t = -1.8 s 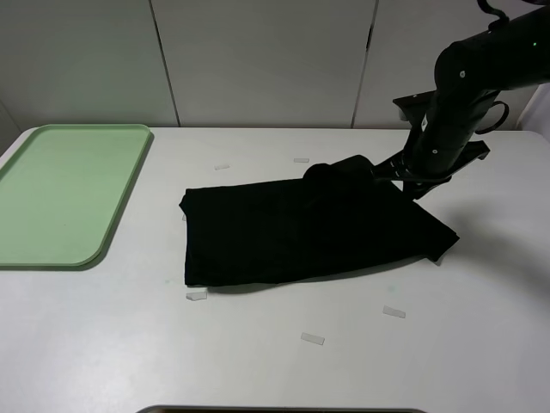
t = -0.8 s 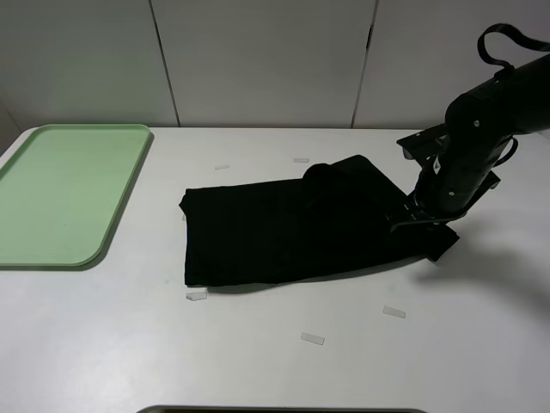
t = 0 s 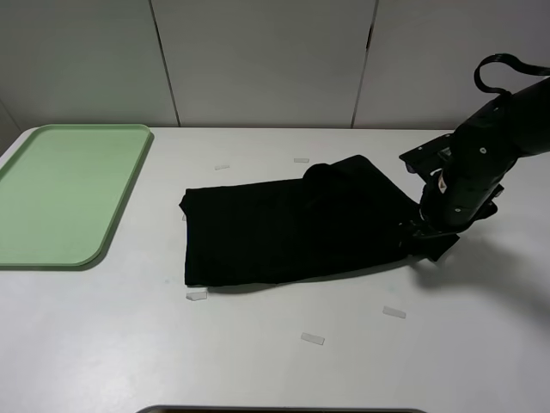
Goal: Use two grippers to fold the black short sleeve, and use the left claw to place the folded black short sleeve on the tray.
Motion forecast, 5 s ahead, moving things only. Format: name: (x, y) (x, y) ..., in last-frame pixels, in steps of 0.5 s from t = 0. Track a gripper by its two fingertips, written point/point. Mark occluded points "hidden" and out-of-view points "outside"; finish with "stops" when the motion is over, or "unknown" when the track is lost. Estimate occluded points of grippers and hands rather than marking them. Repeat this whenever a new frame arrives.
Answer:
black short-sleeve shirt: (308, 226) (308, 226) (308, 226) (308, 226) (311, 224) (304, 224) stops
right gripper: (400, 245)/(432, 261) (412, 243)/(435, 261) (425, 243)/(433, 250) (429, 238)/(436, 243) (426, 192)/(432, 197) (382, 188)/(387, 194) (337, 183)/(342, 190) (321, 190)/(328, 197) (314, 199)/(325, 208) (311, 206)/(325, 215) (328, 202)/(338, 209)

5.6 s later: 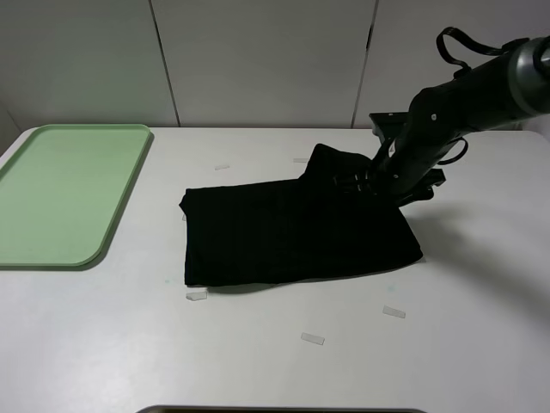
right gripper: (350, 197)/(356, 202) (308, 196)/(314, 202) (364, 148)/(370, 165) outside outside outside outside outside outside outside outside

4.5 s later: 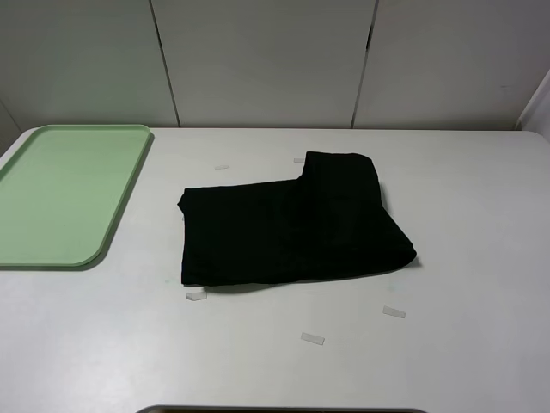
black short-sleeve shirt: (297, 226) (297, 226) (297, 226) (297, 226) (297, 226) (297, 226) (297, 226) (302, 228) (277, 239) (243, 253) (237, 258)
left gripper: outside outside (72, 200)/(71, 209) (135, 202)/(114, 222) (198, 204)/(157, 235) (197, 215)/(155, 245) (222, 213)/(186, 242) (226, 217)/(216, 229) (195, 217)/(191, 225) (158, 215)/(153, 222) (167, 211)/(163, 218)

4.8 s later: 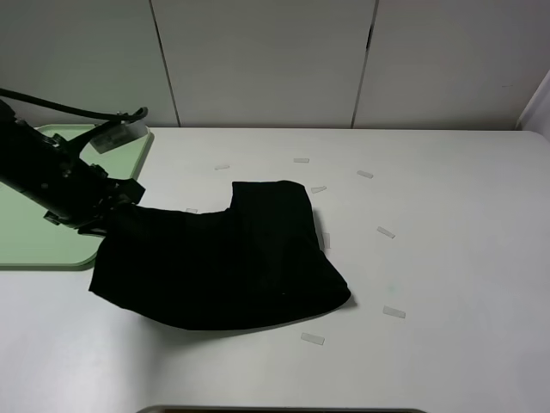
black short-sleeve shirt: (223, 261) (258, 253) (275, 252) (281, 250) stops
left gripper: (136, 213)/(131, 221) (215, 207)/(211, 215) (253, 206)/(250, 213) (269, 200)/(265, 217) (290, 195)/(286, 211) (312, 192)/(308, 200) (335, 161)/(331, 169) (357, 129)/(353, 137) (323, 152)/(315, 163) (299, 192)/(286, 207) (275, 232)/(257, 250)

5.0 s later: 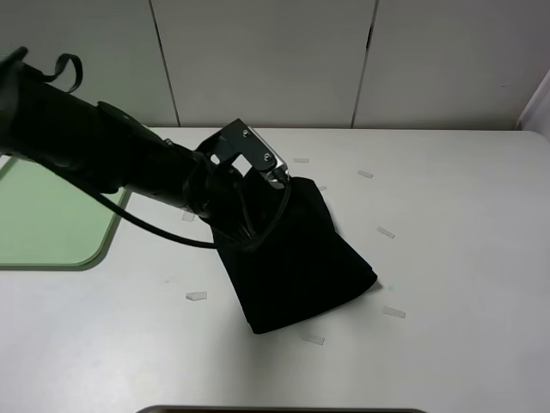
left gripper: (275, 232)/(257, 250) (307, 218)/(298, 226) (327, 216)/(321, 221) (336, 170)/(330, 180) (319, 137)/(314, 150) (249, 167)/(247, 176) (238, 171)/(236, 179) (230, 185)/(204, 198) (217, 207)/(183, 235) (217, 217)/(180, 252) (236, 210)/(201, 242)

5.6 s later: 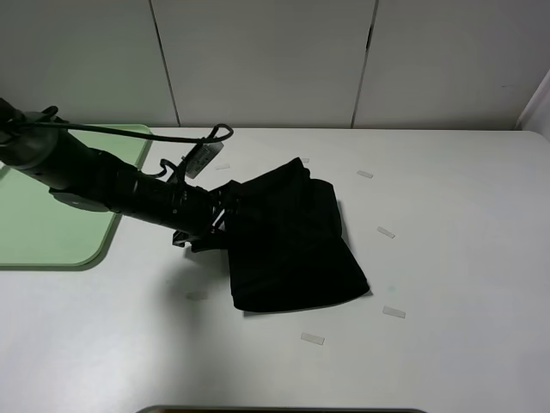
black short-sleeve shirt: (290, 243) (288, 234) (250, 225) (186, 224) (102, 187) (74, 175) (58, 179) (57, 179) stops
left gripper: (262, 211)/(235, 241) (255, 198)/(249, 209) (224, 191)/(219, 197) (170, 184)/(165, 190) (89, 159)/(84, 164) (60, 155)/(55, 160) (44, 162)/(35, 169) (42, 148)/(30, 157) (36, 120)/(28, 129) (30, 92)/(25, 102) (27, 76)/(24, 85)

